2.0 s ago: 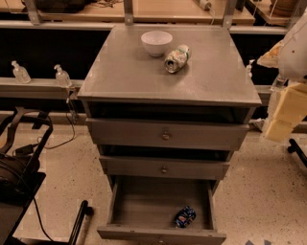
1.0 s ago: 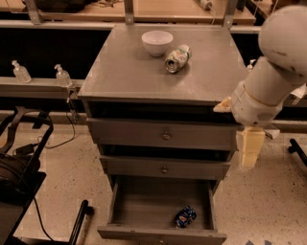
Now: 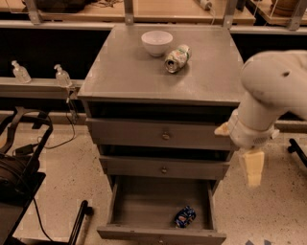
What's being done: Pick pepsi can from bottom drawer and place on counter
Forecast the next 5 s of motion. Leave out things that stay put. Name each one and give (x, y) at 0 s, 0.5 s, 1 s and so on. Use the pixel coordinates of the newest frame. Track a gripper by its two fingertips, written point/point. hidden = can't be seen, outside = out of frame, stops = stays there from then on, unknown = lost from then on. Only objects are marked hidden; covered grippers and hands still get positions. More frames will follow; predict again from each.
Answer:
robot gripper: (215, 132)/(254, 185) (215, 144)/(253, 197) (216, 160)/(251, 214) (217, 175)/(247, 231) (214, 176)/(240, 231) (212, 178)/(236, 230) (208, 184)/(229, 234) (203, 188)/(223, 234) (195, 189)/(219, 231) (189, 189)/(217, 229) (185, 192)/(213, 230)

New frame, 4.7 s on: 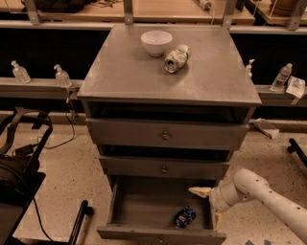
blue pepsi can: (185, 217) (185, 217) (185, 217) (185, 217) (185, 217) (185, 217) (185, 217) (182, 214) (179, 209) (177, 196) (176, 196)
robot gripper: (189, 189)/(216, 229) (183, 193)/(211, 229) (178, 194)/(207, 228) (175, 196)/(203, 227) (173, 198)/(201, 228) (171, 200)/(198, 228) (173, 203)/(197, 228) (178, 207)/(188, 221) (183, 211)/(184, 214) stops

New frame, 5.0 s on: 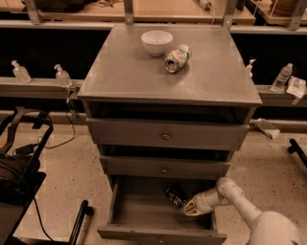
robot gripper: (183, 210)/(184, 214) (186, 204)/(188, 218) (189, 195)/(191, 223) (190, 189)/(191, 226) (189, 188)/(185, 222) (192, 188)/(183, 217) (192, 190)/(180, 216) (189, 192)/(176, 216) stops

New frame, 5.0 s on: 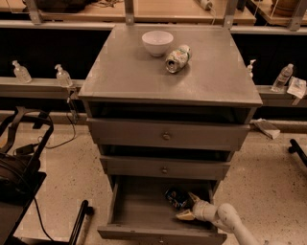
blue pepsi can: (176, 198) (176, 198) (176, 198) (176, 198) (176, 198) (176, 198) (176, 199) (176, 198) (176, 199) (173, 199) (166, 196)
robot gripper: (189, 192)/(176, 216) (189, 192)/(176, 216) (190, 192)/(176, 217) (191, 191)/(176, 219) (191, 191)/(176, 220) (187, 195)/(177, 214) (187, 195)/(177, 213) (186, 196)/(178, 210) (186, 197)/(177, 211) (183, 197)/(175, 211) (176, 192)/(170, 208)

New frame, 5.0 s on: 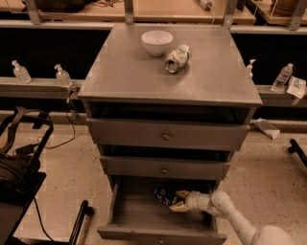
blue pepsi can: (166, 196) (159, 193) (160, 191) (163, 193) (162, 195) (160, 198) (160, 198) (166, 199) (175, 201) (180, 202) (183, 198)
robot gripper: (176, 192)/(170, 208) (169, 187)/(164, 203) (170, 186)/(166, 202) (174, 188)/(168, 205) (172, 190)/(167, 208) (171, 192)/(166, 210) (171, 192)/(166, 211) (177, 192)/(173, 212) (186, 194)/(182, 215) (190, 195)/(187, 217) (194, 190)/(190, 213)

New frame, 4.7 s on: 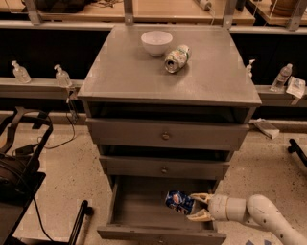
blue pepsi can: (180, 202) (185, 196) (189, 189) (191, 182) (192, 176) (198, 169) (203, 162) (207, 147) (211, 135) (216, 125) (219, 114)
robot gripper: (190, 195)/(187, 217) (195, 188)/(192, 210) (199, 181)/(196, 204) (201, 173)/(200, 197) (203, 166)/(203, 190) (209, 159)/(208, 184) (215, 153)/(213, 178) (219, 136)/(217, 163) (223, 123)/(222, 151) (229, 113)/(227, 142) (233, 103)/(230, 131)

